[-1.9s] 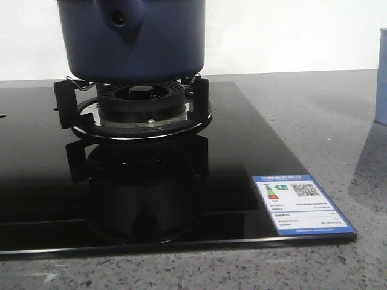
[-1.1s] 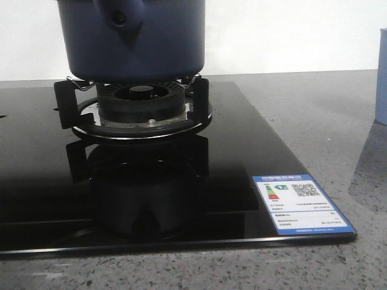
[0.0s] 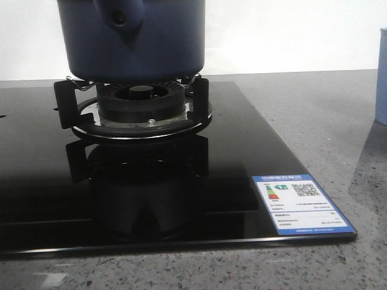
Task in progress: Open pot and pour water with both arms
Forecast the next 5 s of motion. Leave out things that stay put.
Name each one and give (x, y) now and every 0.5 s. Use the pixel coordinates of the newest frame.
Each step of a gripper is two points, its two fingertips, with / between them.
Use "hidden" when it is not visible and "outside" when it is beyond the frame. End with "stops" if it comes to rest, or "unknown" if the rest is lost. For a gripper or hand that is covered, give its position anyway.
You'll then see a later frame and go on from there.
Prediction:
light blue cup: (382, 79) (382, 79) (382, 79) (376, 49) hidden hidden hidden hidden hidden hidden hidden
right gripper: outside (374, 88)/(386, 86) (371, 87)/(386, 86) (358, 45)/(386, 44) outside outside outside outside outside outside outside

